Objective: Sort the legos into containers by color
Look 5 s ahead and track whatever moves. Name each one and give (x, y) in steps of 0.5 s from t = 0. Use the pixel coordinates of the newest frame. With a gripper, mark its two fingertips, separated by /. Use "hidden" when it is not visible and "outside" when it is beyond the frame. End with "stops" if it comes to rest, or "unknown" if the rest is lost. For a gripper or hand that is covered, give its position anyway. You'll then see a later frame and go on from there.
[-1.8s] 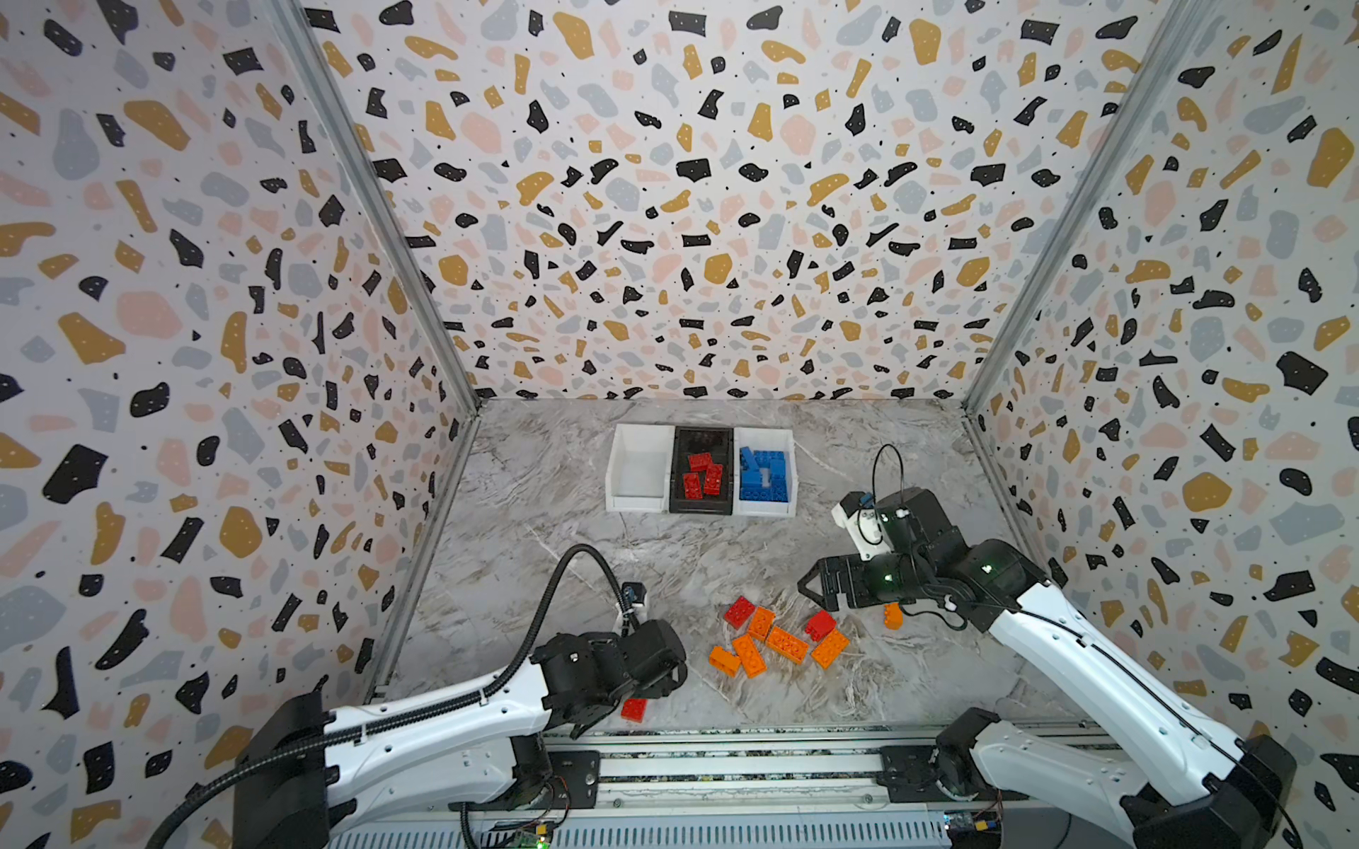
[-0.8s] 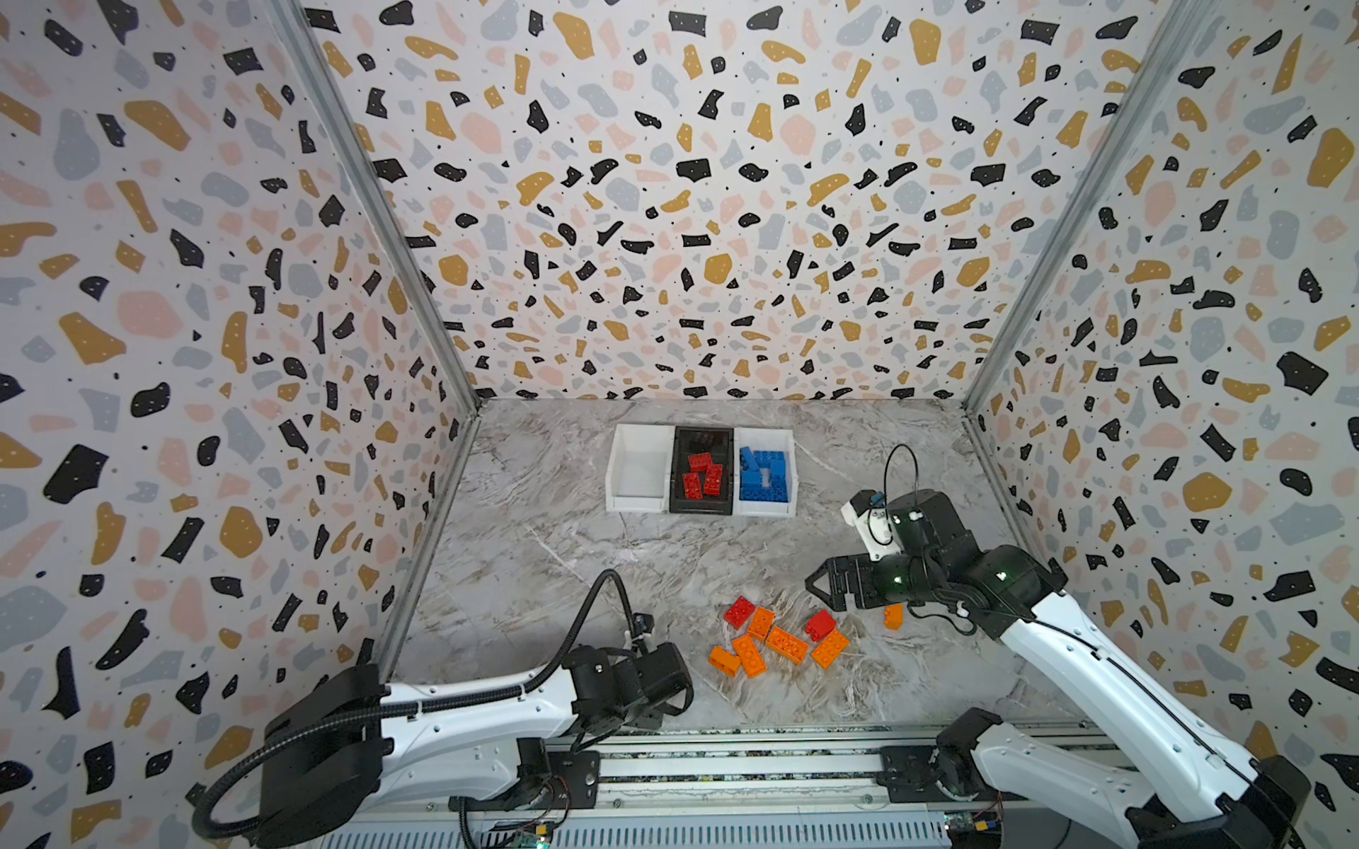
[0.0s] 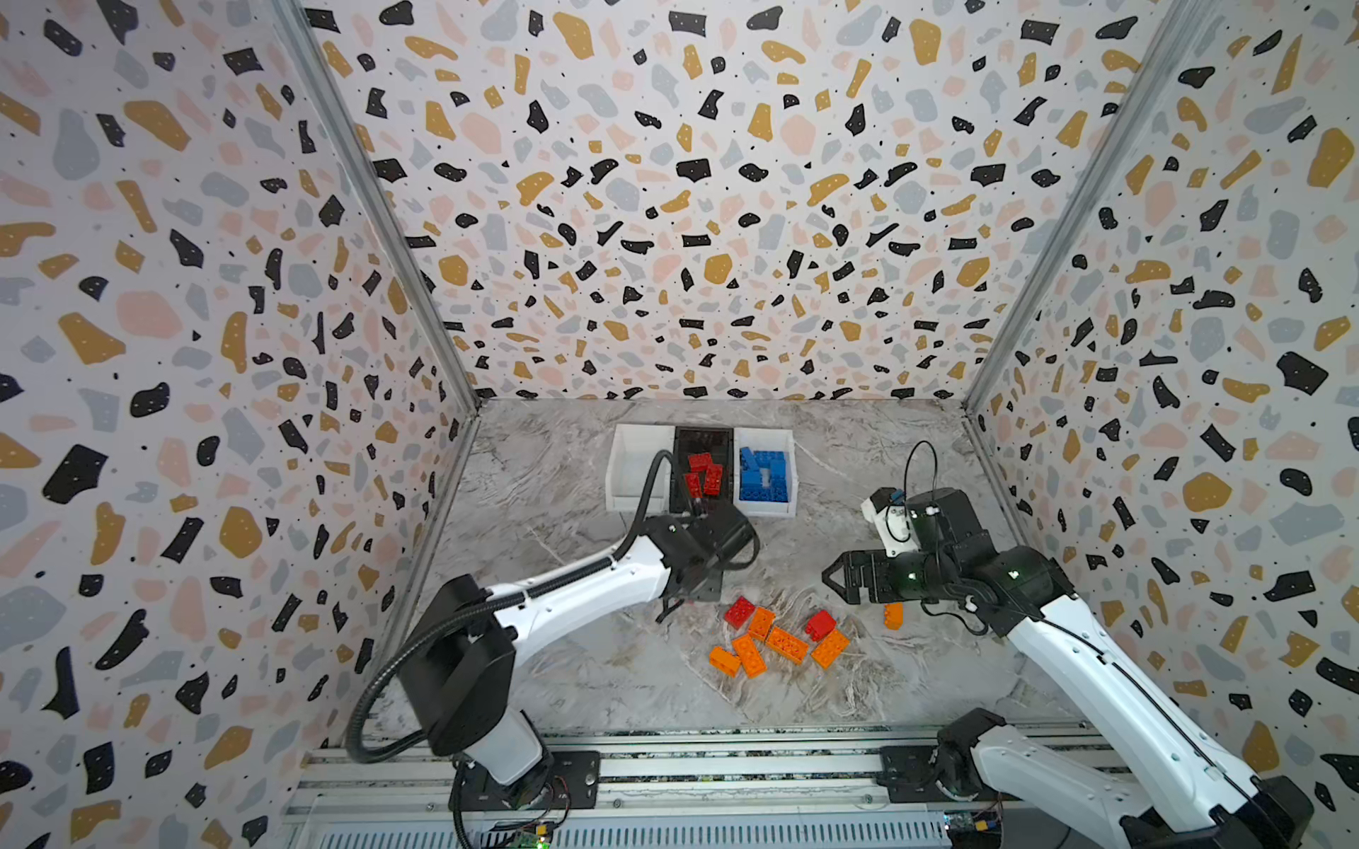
left gripper: (709, 569)/(726, 577) (707, 462)/(726, 467) (707, 446)/(737, 448) (648, 486)/(661, 514) (626, 553)/(631, 590) (626, 564)/(630, 603) (629, 560)/(633, 601) (639, 533)/(643, 574) (650, 507)/(654, 547) (660, 480)/(665, 520) (656, 490)/(659, 532)
right gripper: (822, 573)/(839, 594) (815, 551)/(830, 570) (792, 558)/(807, 575) (734, 588)/(754, 609) (724, 604)/(749, 612) (725, 608)/(750, 610) (726, 609)/(750, 609) (721, 555)/(741, 560) (716, 500)/(733, 510) (711, 446)/(724, 461) (709, 450)/(723, 469)

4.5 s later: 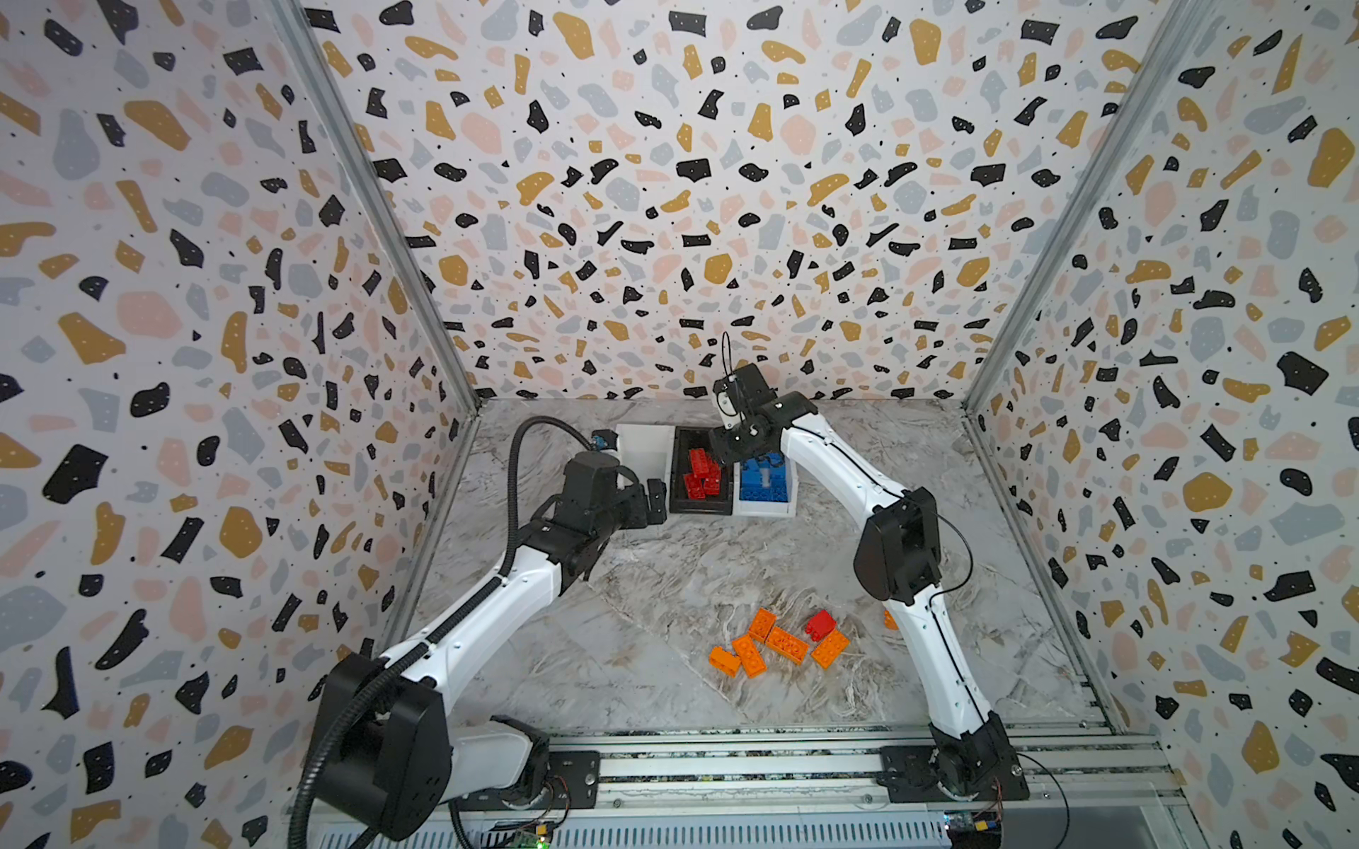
square red lego brick: (820, 624) (820, 624) (820, 624) (820, 624) hidden (809, 622) (799, 603) hidden hidden (690, 467) (690, 467)
left gripper: (660, 480)/(665, 520) (656, 490)/(659, 532) (678, 522)/(674, 565) (729, 569)/(713, 613) (751, 580)/(730, 625) (748, 577)/(730, 621) (745, 573)/(729, 618) (724, 556)/(713, 602) (686, 533)/(681, 578) (691, 527)/(687, 571) (711, 553)/(715, 589)
right gripper: (711, 446)/(724, 461) (709, 450)/(723, 469) (743, 512)/(764, 528) (800, 614)/(830, 618) (802, 628)/(830, 630) (797, 620)/(824, 624) (785, 598)/(811, 603) (739, 512)/(758, 523) (694, 453)/(709, 464) (702, 433)/(711, 452) (749, 469)/(759, 492)

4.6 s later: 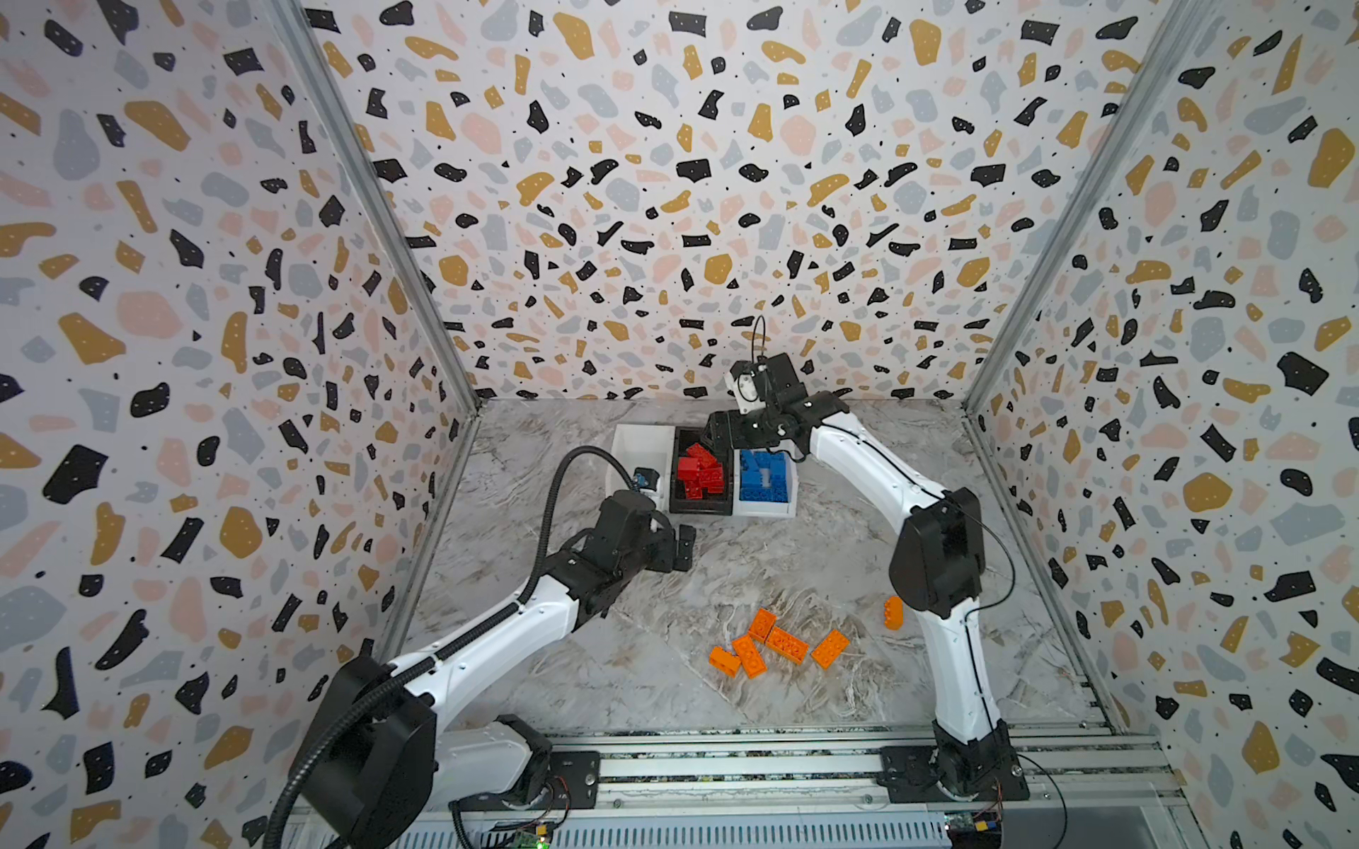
orange lego brick: (760, 624) hidden hidden hidden hidden hidden hidden (643, 456) (656, 456) stops
left gripper: (694, 526)/(690, 571) (715, 560)/(721, 594) (735, 593)/(752, 616) (752, 620)/(776, 634) (752, 620)/(773, 631) (713, 562)/(729, 573) (665, 493)/(683, 501) (640, 466)/(660, 473) (675, 563)/(700, 572) (718, 655)/(745, 671) (722, 671)/(748, 689)
right gripper: (705, 429)/(713, 450) (760, 480)/(771, 502) (814, 530)/(829, 555) (857, 572)/(874, 597) (856, 573)/(873, 599) (832, 544)/(847, 568) (824, 518)/(837, 540) (823, 506)/(837, 528) (831, 532)/(849, 556) (838, 566)/(858, 591) (840, 575)/(862, 600)

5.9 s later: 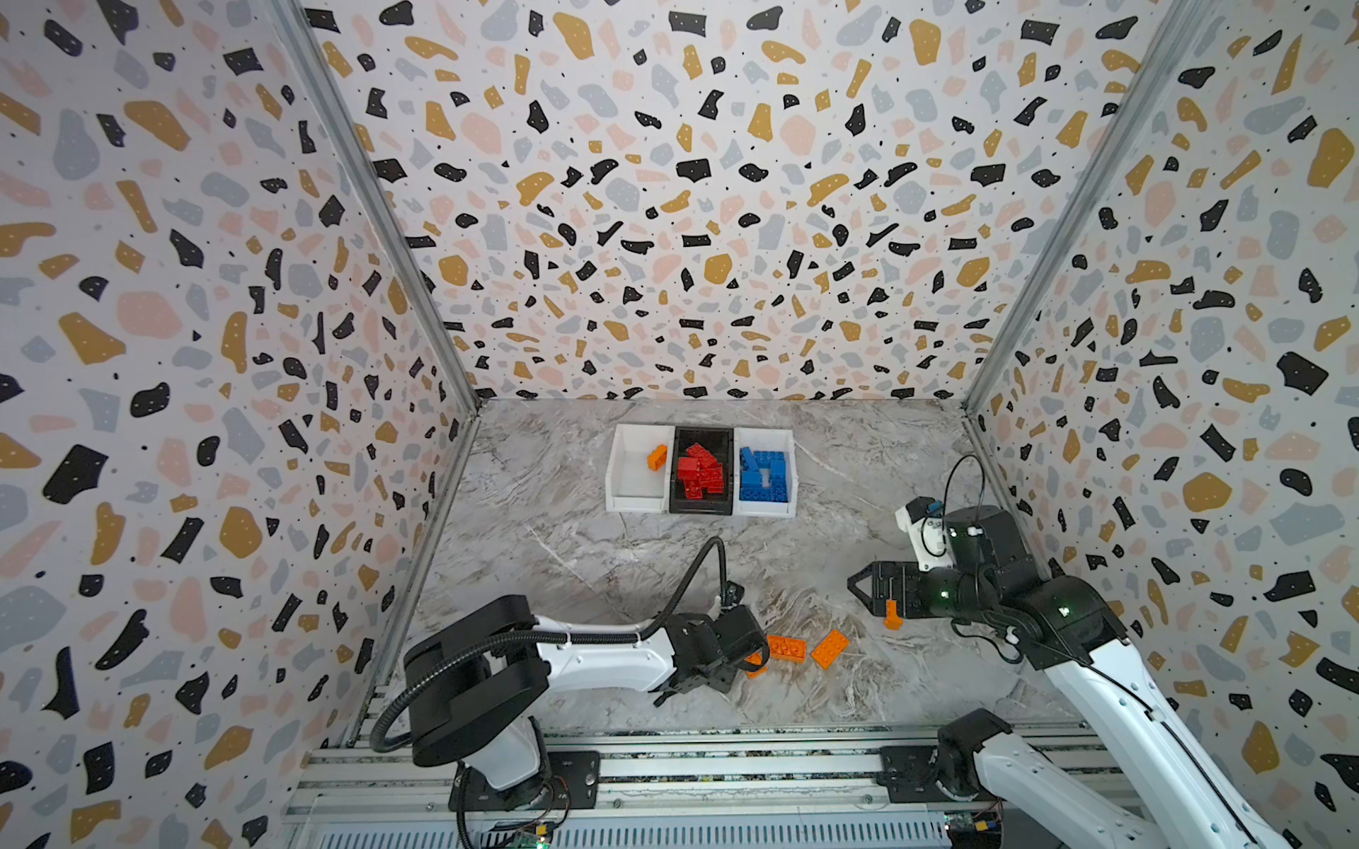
left gripper: (711, 662)/(730, 677) (692, 626)/(711, 640) (646, 503)/(663, 506) (631, 468)/(651, 462) (656, 501)/(683, 502) (721, 609)/(749, 621) (759, 670)/(789, 684) (749, 670)/(779, 678) (736, 663)/(759, 661) (728, 652)/(749, 648) (702, 604)/(724, 599)
right gripper: (847, 579)/(866, 605) (843, 574)/(862, 599) (824, 540)/(843, 562) (803, 506)/(819, 526) (798, 507)/(814, 528) (830, 549)/(850, 573) (841, 573)/(863, 599) (852, 584)/(873, 611) (853, 585)/(874, 613) (852, 584)/(873, 612) (843, 570)/(861, 596)

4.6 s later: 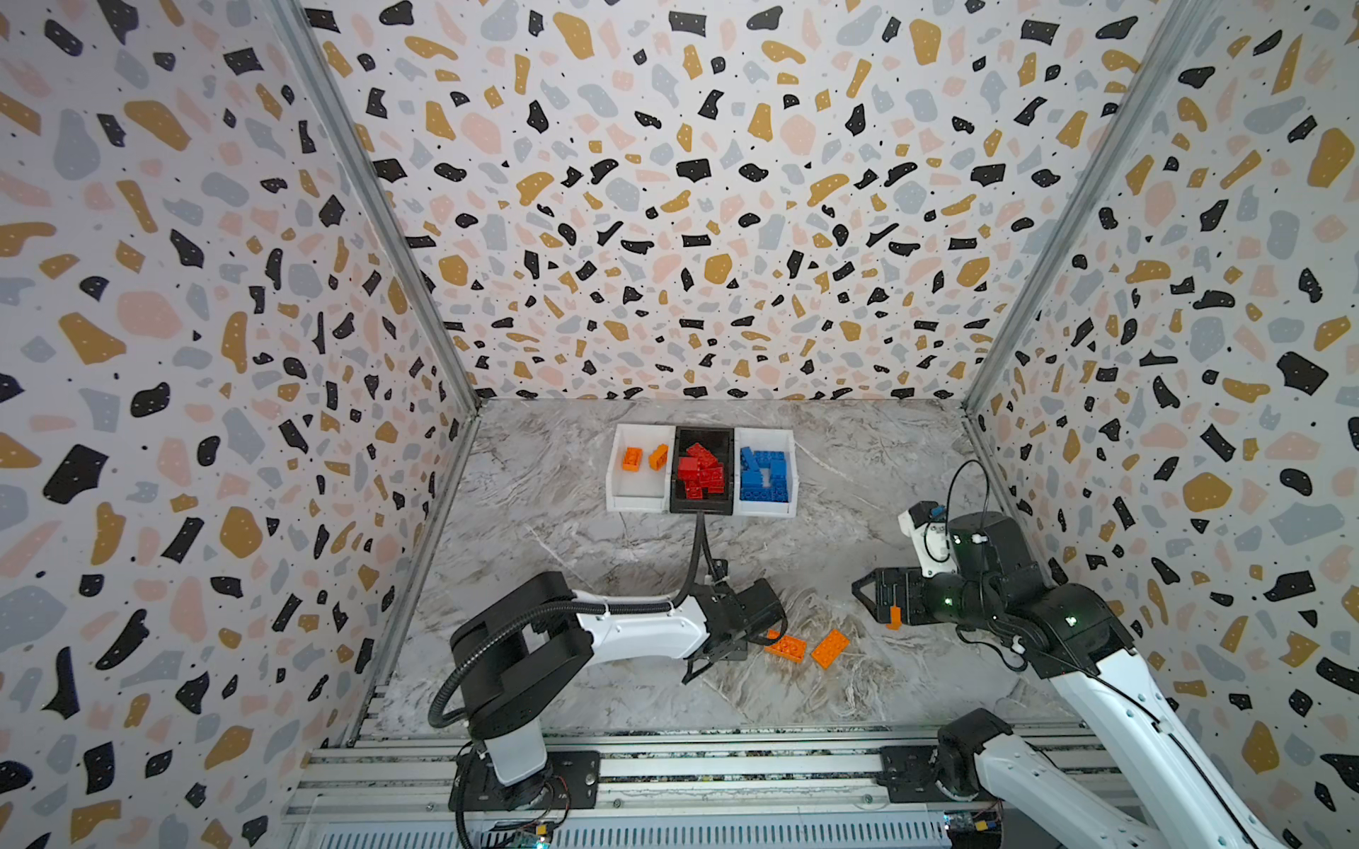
left gripper: (726, 649)/(747, 645) (696, 592)/(718, 588) (639, 471)/(654, 465) (638, 465)/(662, 461) (663, 496)/(693, 497) (768, 631)/(793, 645) (787, 640)/(800, 667) (785, 644)/(792, 669) (777, 634)/(781, 656) (723, 556)/(730, 576) (664, 484)/(677, 491)
right gripper: (852, 584)/(873, 611) (841, 567)/(858, 592) (828, 516)/(843, 537) (832, 506)/(847, 528) (841, 513)/(857, 535) (864, 564)/(885, 590) (884, 586)/(907, 620) (888, 595)/(910, 628) (890, 596)/(911, 629) (873, 576)/(893, 604) (843, 530)/(859, 551)

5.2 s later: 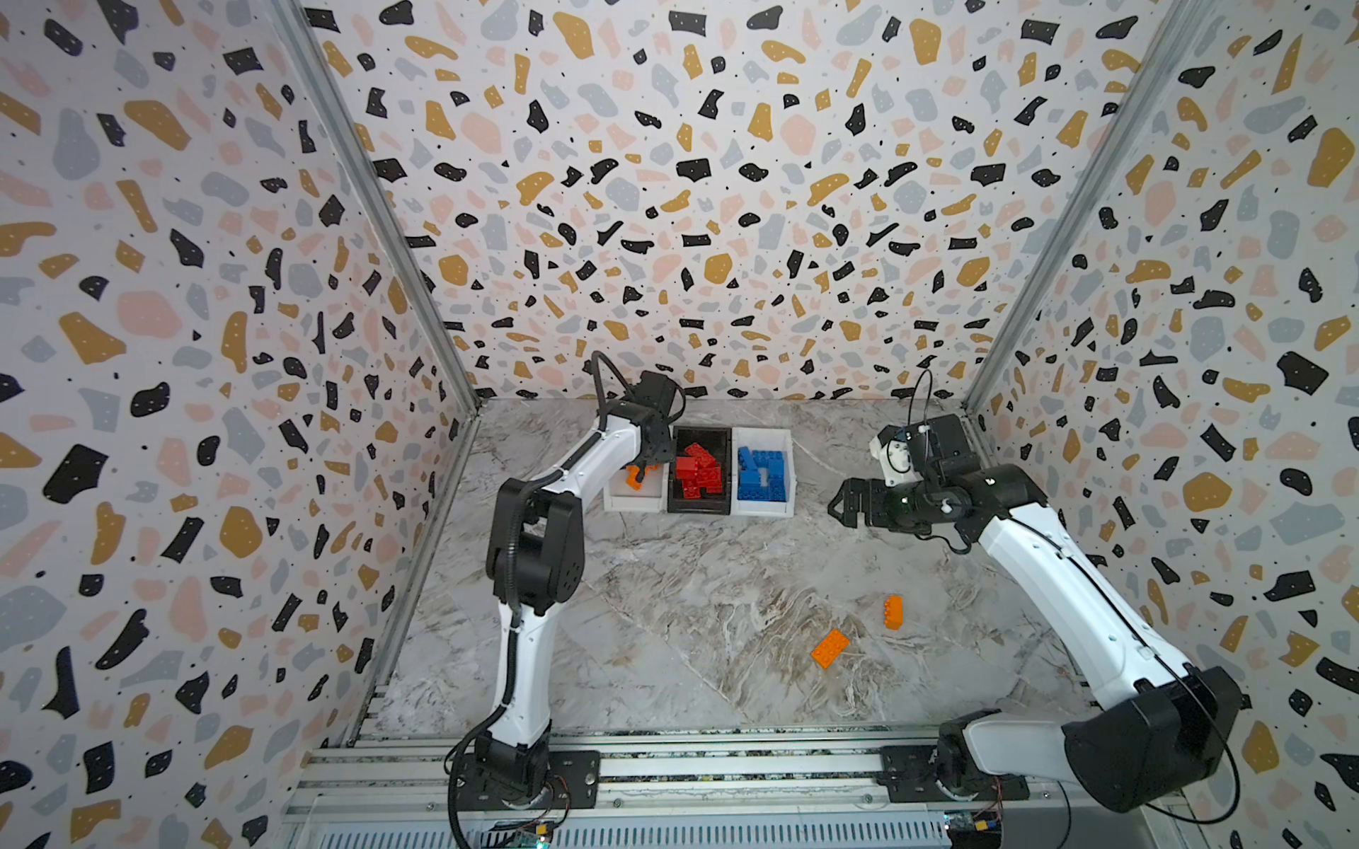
orange lego brick: (830, 647) (830, 647) (830, 647) hidden hidden hidden hidden hidden hidden hidden (639, 463)
left gripper: (643, 465)/(660, 463) (635, 452)/(667, 450) (712, 514)/(743, 524) (811, 628)/(837, 652) (820, 650)/(841, 675) (821, 652)/(837, 671) (796, 622)/(811, 638) (695, 513)/(712, 524) (644, 459)/(658, 474) (655, 441)/(663, 470) (737, 513)/(731, 551)
right gripper: (828, 503)/(841, 522) (830, 497)/(845, 518) (870, 538)/(887, 566) (914, 573)/(931, 610) (924, 599)/(945, 639) (921, 600)/(942, 640) (903, 580)/(922, 617) (857, 527)/(874, 552) (838, 515)/(859, 532) (847, 549)/(876, 561) (865, 586)/(900, 601)

